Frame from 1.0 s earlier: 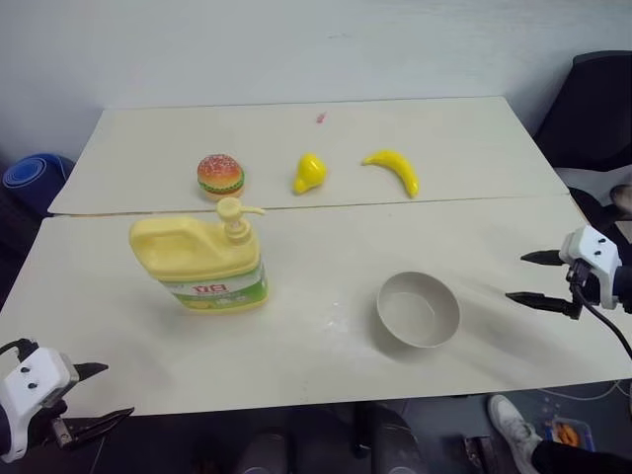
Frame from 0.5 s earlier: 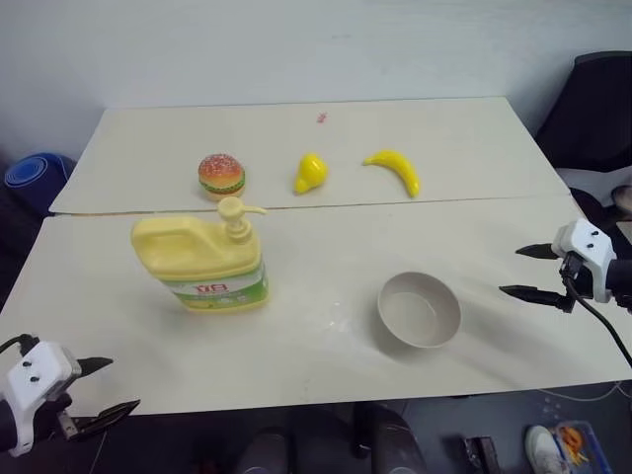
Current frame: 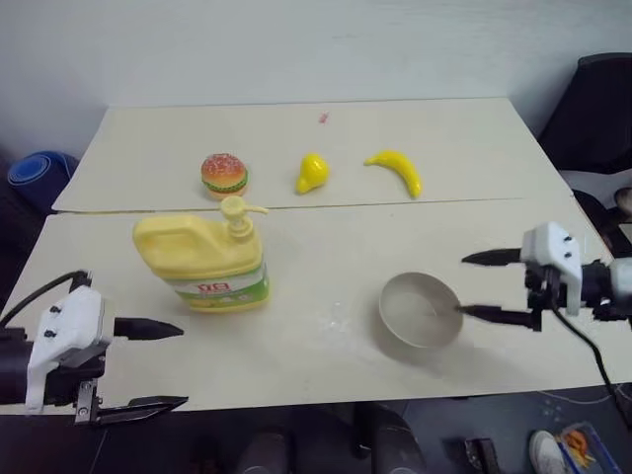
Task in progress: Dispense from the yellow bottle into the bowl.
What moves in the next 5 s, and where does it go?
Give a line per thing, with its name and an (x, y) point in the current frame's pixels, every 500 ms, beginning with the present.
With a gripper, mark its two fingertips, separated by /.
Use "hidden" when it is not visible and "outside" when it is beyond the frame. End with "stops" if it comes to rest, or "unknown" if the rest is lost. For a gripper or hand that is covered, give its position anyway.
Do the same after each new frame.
grey bowl: (419, 310) (419, 310) (419, 310) (408, 301) (407, 300) (388, 273) (330, 218) (302, 208) (290, 210) (277, 212) (273, 211)
left gripper: (184, 332)/(189, 398) (252, 309)/(240, 380) (260, 305)/(246, 371) (261, 296)/(248, 362) (262, 290)/(250, 355) (262, 220)/(254, 289) (225, 195)/(222, 213) (217, 200)/(216, 205) (216, 202)/(215, 207) (215, 204)/(214, 209) (215, 207)/(214, 212)
right gripper: (461, 260)/(455, 309) (409, 326)/(404, 356) (401, 338)/(398, 352) (393, 331)/(391, 337) (391, 327)/(387, 333) (379, 302)/(374, 309) (337, 248)/(333, 260) (319, 238)/(317, 251) (312, 241)/(313, 252) (306, 244)/(309, 253) (302, 244)/(306, 252)

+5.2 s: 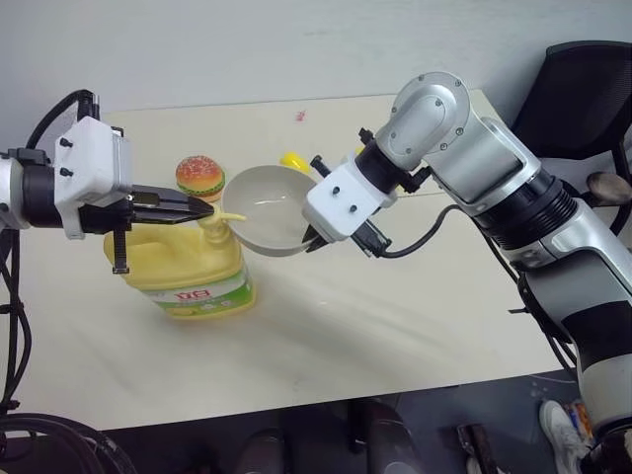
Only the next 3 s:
grey bowl: (272, 210) (273, 217) (273, 222) (273, 226) (304, 237) (345, 251) (378, 263)
left gripper: (214, 208)/(213, 213) (214, 211)/(213, 215) (214, 213)/(213, 216) (214, 214)/(212, 218) (198, 209)/(200, 234) (172, 196)/(180, 245) (136, 187)/(151, 255)
right gripper: (301, 243)/(305, 252) (303, 249)/(307, 258) (303, 253)/(307, 261) (304, 257)/(308, 265) (327, 256)/(334, 273) (356, 254)/(367, 284) (390, 223)/(404, 272)

